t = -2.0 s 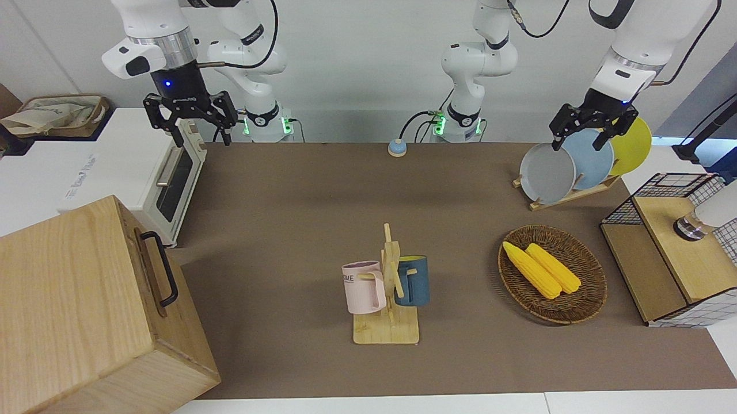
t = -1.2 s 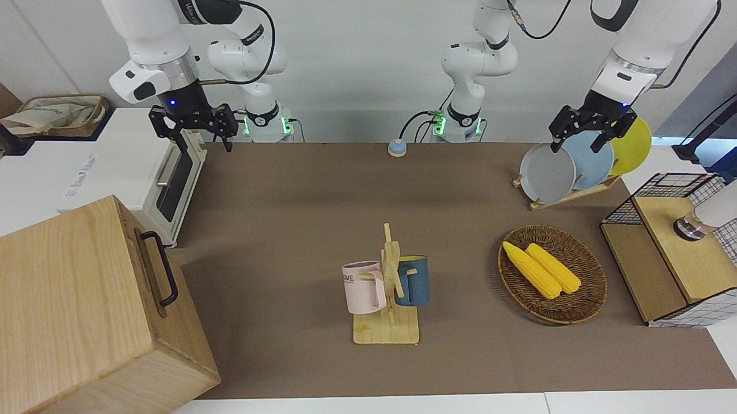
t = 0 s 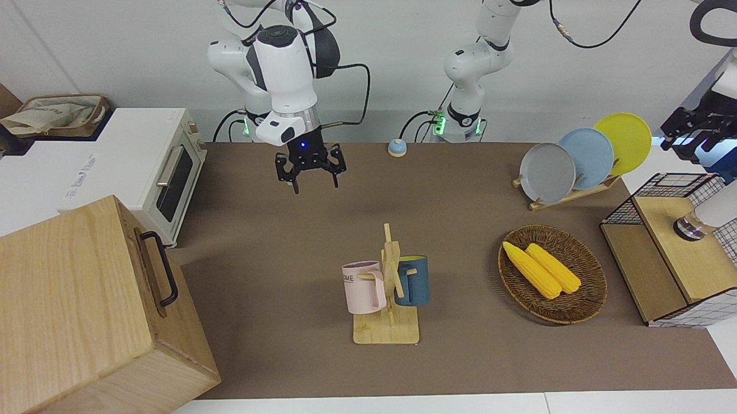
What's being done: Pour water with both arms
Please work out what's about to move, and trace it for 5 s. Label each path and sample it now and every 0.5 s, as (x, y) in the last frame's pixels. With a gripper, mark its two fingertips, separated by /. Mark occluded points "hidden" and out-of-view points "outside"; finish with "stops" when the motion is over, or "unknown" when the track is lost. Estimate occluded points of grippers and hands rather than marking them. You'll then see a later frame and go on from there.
pink mug: (364, 287) (364, 287) (364, 287) (364, 287) (364, 287) (365, 287) (364, 287) (361, 288) (354, 290) (341, 290) (324, 288)
left gripper: (296, 193)/(337, 187) (299, 219)/(340, 212) (308, 239)/(347, 231) (317, 259)/(356, 250) (326, 274)/(359, 265) (335, 277)/(348, 272) (338, 280)/(343, 276) (335, 282)/(339, 277) (329, 283)/(334, 279) (316, 283)/(320, 278) (298, 280)/(303, 276)
right gripper: (664, 149)/(702, 151) (681, 158)/(719, 161) (690, 174)/(725, 177) (698, 191)/(731, 192) (702, 205)/(733, 205) (693, 211)/(726, 209) (693, 216)/(723, 213) (696, 218)/(722, 216) (696, 219)/(722, 216) (699, 217)/(724, 215) (707, 212)/(729, 210)

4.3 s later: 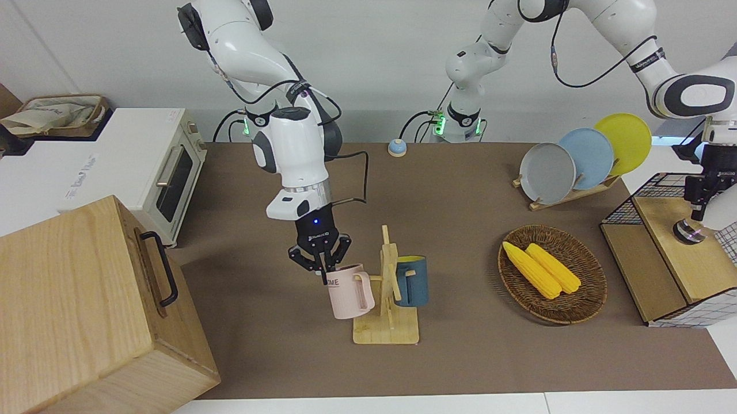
pink mug: (349, 291) (332, 289) (314, 287) (298, 285) (288, 264) (292, 238) (344, 213) (392, 203) (429, 199) (433, 203) (438, 206)
white bottle with metal base: (714, 214) (718, 210) (722, 205) (726, 201) (724, 183) (707, 166) (667, 162) (622, 159) (578, 158) (549, 161) (520, 164)
left gripper: (324, 284)/(328, 279) (306, 281)/(311, 277) (289, 279)/(294, 275) (272, 276)/(277, 273) (264, 256)/(270, 253) (274, 232)/(280, 229) (333, 207)/(338, 203) (385, 195)/(390, 192) (427, 190)/(432, 188) (434, 193)/(439, 190) (440, 196)/(447, 192)
right gripper: (696, 220)/(722, 217) (703, 214)/(727, 212) (711, 209)/(731, 207) (719, 204)/(736, 202) (714, 185)/(735, 183) (687, 172)/(712, 170) (638, 171)/(664, 169) (593, 169)/(619, 168) (551, 166)/(578, 167) (525, 166)/(553, 168) (499, 167)/(527, 169)

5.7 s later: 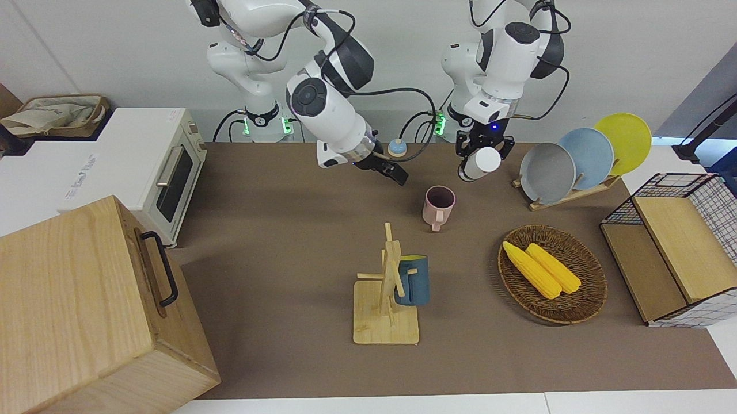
white bottle with metal base: (480, 163) (459, 163) (452, 161) (450, 164) (451, 164) (451, 164) (452, 163) (453, 163) (453, 163) (454, 164) (461, 169)
left gripper: (398, 184)/(407, 178) (341, 179)/(350, 181) (256, 182)/(290, 188) (207, 173)/(248, 176) (186, 154)/(231, 154) (180, 146)/(224, 145) stops
right gripper: (462, 164)/(492, 166) (443, 163)/(474, 163) (438, 160)/(468, 160) (437, 163)/(467, 163) (436, 163)/(466, 163) (437, 163)/(467, 163) (438, 162)/(468, 162) (438, 162)/(468, 162) (438, 162)/(468, 162) (439, 163)/(469, 163) (445, 169)/(475, 169)

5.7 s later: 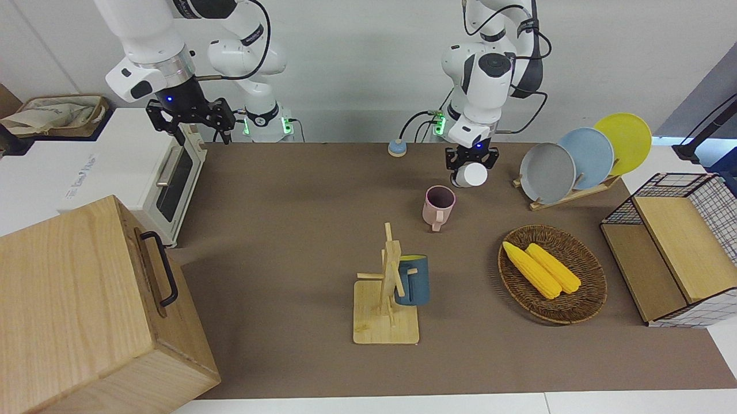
white bottle with metal base: (470, 175) (513, 178) (547, 174) (557, 165) (582, 159) (619, 151) (673, 143) (711, 155) (725, 173) (723, 188) (721, 201)
right gripper: (453, 177)/(483, 177) (491, 183)/(520, 183) (522, 181)/(550, 181) (530, 173)/(559, 173) (553, 167)/(581, 167) (589, 159)/(617, 158) (645, 153)/(673, 151) (697, 163)/(723, 161) (717, 177)/(736, 175) (712, 190)/(734, 189) (707, 204)/(732, 202)

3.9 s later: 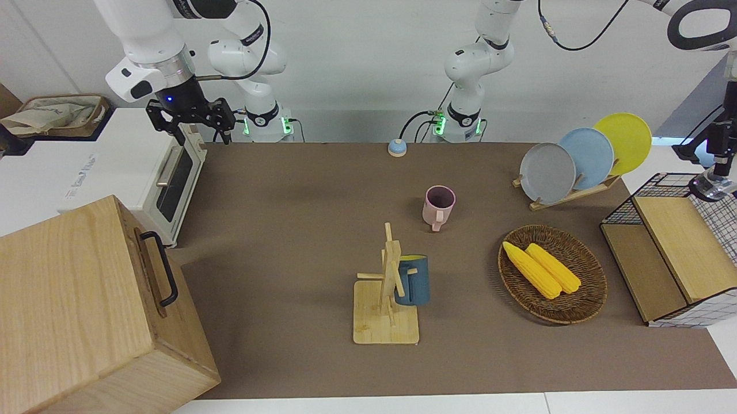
white bottle with metal base: (726, 171) (723, 186) (721, 200) (719, 208) (717, 216) stops
right gripper: (717, 175)/(736, 174) (712, 189)/(734, 187) (707, 202)/(732, 201) (704, 212)/(730, 210) (702, 221)/(728, 219) (699, 227)/(727, 225) (697, 226)/(730, 225) (697, 221)/(732, 219) (697, 204)/(733, 201) (677, 171)/(715, 170) (631, 150)/(673, 151)

